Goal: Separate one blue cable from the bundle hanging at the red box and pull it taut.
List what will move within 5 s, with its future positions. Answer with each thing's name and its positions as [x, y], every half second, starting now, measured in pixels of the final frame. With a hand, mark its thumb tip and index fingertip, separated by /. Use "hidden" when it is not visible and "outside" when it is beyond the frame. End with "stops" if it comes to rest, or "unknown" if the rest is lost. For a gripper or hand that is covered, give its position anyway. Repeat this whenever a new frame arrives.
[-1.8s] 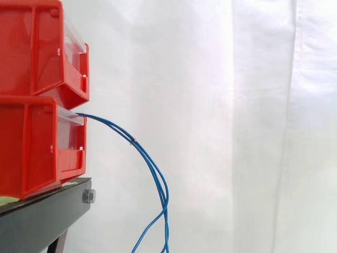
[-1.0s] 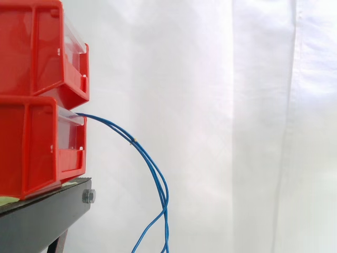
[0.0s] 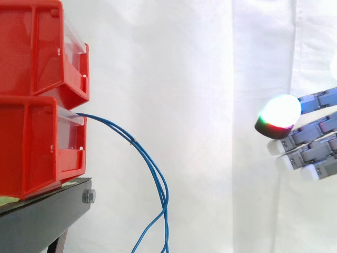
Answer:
blue cable with tape marker: [153, 166] [153, 166] [153, 166] [153, 166] [153, 166] [153, 166] [153, 166] [153, 166] [157, 164] [168, 154] [181, 142]
blue cable with curved end: [159, 171] [159, 171] [159, 171] [159, 171] [159, 171] [159, 171] [159, 171] [159, 171] [160, 169] [167, 155] [176, 139]
plain blue cable: [150, 166] [150, 166] [150, 166] [150, 166] [150, 166] [150, 166] [151, 166] [151, 166] [156, 163] [166, 153] [177, 140]
five-fingered robot hand: [335, 66]/[266, 117] [312, 96]/[251, 140] [273, 116]/[224, 162] [250, 123]/[205, 168] [220, 131]/[175, 175] [193, 135]/[147, 182] [183, 130]/[134, 181] [178, 138]/[123, 191] [171, 139]/[125, 182] [172, 129]/[136, 166] [175, 118]/[148, 151]

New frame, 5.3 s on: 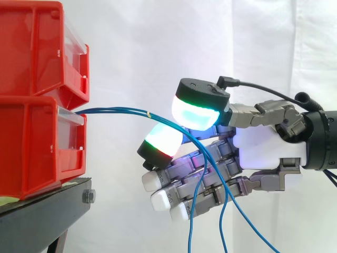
blue cable with tape marker: [189, 135] [186, 131] [187, 129] [187, 129] [186, 132] [182, 134] [184, 135] [186, 135] [189, 136] [193, 137] [206, 140]
blue cable with curved end: [181, 130] [181, 129] [184, 131] [185, 134] [184, 137] [181, 141] [156, 163] [155, 164] [155, 165] [154, 167] [153, 169]
plain blue cable: [184, 132] [183, 130] [185, 130] [186, 131] [185, 133] [182, 136] [153, 159] [152, 159] stops
five-fingered robot hand: [177, 111]/[155, 141] [178, 114]/[158, 141] [183, 117]/[162, 142] [184, 117]/[165, 145] [181, 113]/[166, 149] [181, 121]/[165, 152] [187, 139]/[165, 154] [184, 131]/[166, 153] [180, 123]/[166, 152] [176, 116]/[166, 150] [176, 113]/[166, 148]

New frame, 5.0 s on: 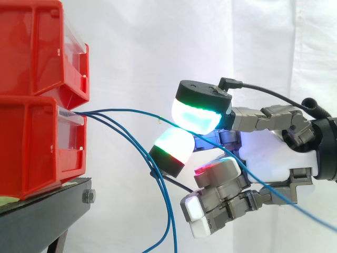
blue cable with tape marker: [206, 140] [207, 141] [205, 142] [207, 143] [202, 141] [201, 139] [201, 140] [204, 142] [209, 144] [204, 142] [203, 153]
five-fingered robot hand: [176, 113]/[166, 148] [176, 113]/[166, 147] [176, 113]/[166, 147] [176, 113]/[166, 148] [176, 112]/[167, 148] [177, 110]/[169, 149] [178, 112]/[170, 150] [178, 115]/[170, 151] [178, 117]/[171, 152] [179, 119]/[172, 153] [184, 132]/[176, 166]

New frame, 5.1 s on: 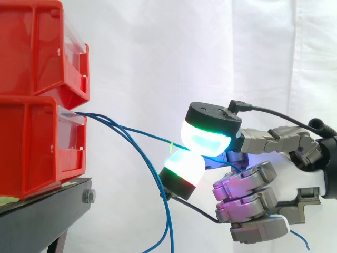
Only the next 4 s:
blue cable with tape marker: [203, 156] [199, 173] [203, 164] [206, 155] stops
blue cable with curved end: [153, 167] [145, 163] [143, 165] [141, 168] stops
plain blue cable: [147, 162] [144, 163] [144, 164] stops
five-fingered robot hand: [185, 135]/[177, 169] [194, 159]/[189, 194] [207, 152]/[203, 186] [221, 144]/[217, 179] stops

